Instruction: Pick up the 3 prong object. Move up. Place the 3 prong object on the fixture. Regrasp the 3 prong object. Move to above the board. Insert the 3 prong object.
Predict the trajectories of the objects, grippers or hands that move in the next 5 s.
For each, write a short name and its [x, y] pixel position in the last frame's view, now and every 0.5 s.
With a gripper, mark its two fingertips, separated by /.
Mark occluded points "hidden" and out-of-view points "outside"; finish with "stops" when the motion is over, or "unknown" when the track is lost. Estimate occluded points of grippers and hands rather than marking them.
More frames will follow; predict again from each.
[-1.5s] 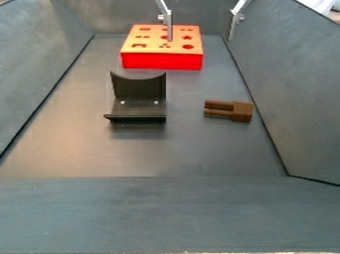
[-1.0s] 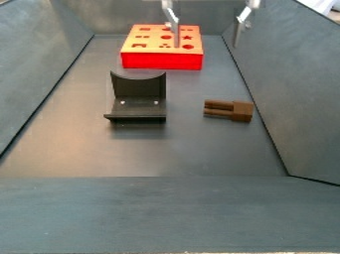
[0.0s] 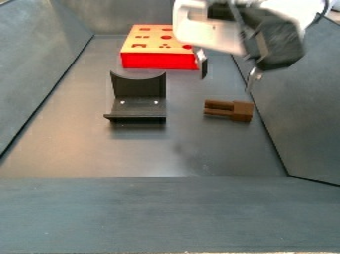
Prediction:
brown three-prong object: [229, 110] [229, 110] [229, 110] [229, 110] [229, 111] [229, 112] [228, 112] [225, 109] [224, 101] [227, 87] [231, 68]
gripper: [204, 77]/[245, 88] [205, 84]/[240, 99] [210, 95]/[235, 115] [216, 99]/[233, 122] [224, 101]/[238, 125] [238, 108]/[246, 123] [237, 110]/[243, 120] [236, 108]/[241, 118] [234, 101]/[240, 111] [239, 86]/[246, 96] [243, 71]/[251, 80]

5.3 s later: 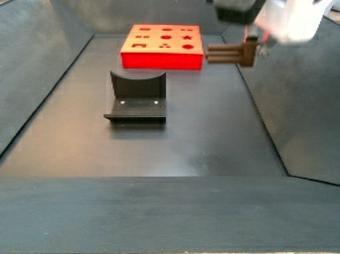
brown three-prong object: [234, 54] [224, 48] [214, 42] [203, 37] [185, 40] [164, 31] [146, 30] [139, 39] [137, 60] [138, 85] [137, 90]
gripper: [248, 56]/[256, 65] [255, 31]/[265, 39] [232, 35]/[245, 42] [206, 39]/[222, 44] [181, 41]/[199, 45] [156, 27]/[176, 32] [136, 23]/[157, 26] [125, 22]/[145, 24] [128, 47]/[147, 47] [128, 76]/[146, 76] [129, 77]/[145, 77]

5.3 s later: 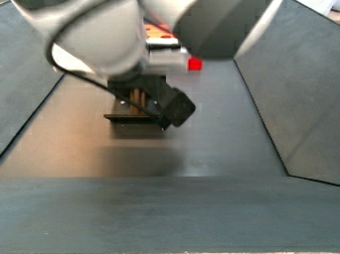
gripper: [117, 74]/[155, 74] [111, 47]/[153, 47] [108, 17]/[153, 16] [112, 6]/[156, 4] [111, 10]/[156, 6] [111, 12]/[156, 7] [111, 10]/[158, 7] [111, 7]/[159, 6] [110, 7]/[159, 5] [118, 41]/[162, 37] [121, 68]/[161, 64]

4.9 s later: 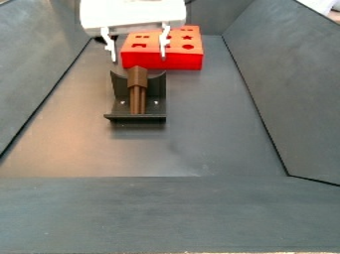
brown three-prong object: [138, 90] [138, 90] [137, 88] [132, 77] [123, 49] [112, 16] [103, 0] hidden hidden hidden hidden
gripper: [120, 64]/[161, 60] [122, 84]/[160, 81] [121, 87]/[159, 84] [124, 73]/[142, 71] [114, 46]/[134, 44] [102, 11]/[125, 8] outside outside outside outside outside

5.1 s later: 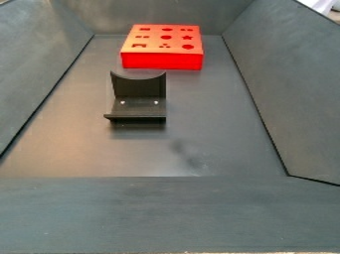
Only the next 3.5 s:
brown three-prong object: hidden hidden hidden [171, 1] [169, 7] [166, 18] [163, 25] [163, 27]
gripper: outside outside outside outside outside/[171, 1] [162, 10]/[168, 14] [160, 20]/[165, 24] [157, 25]/[163, 29]

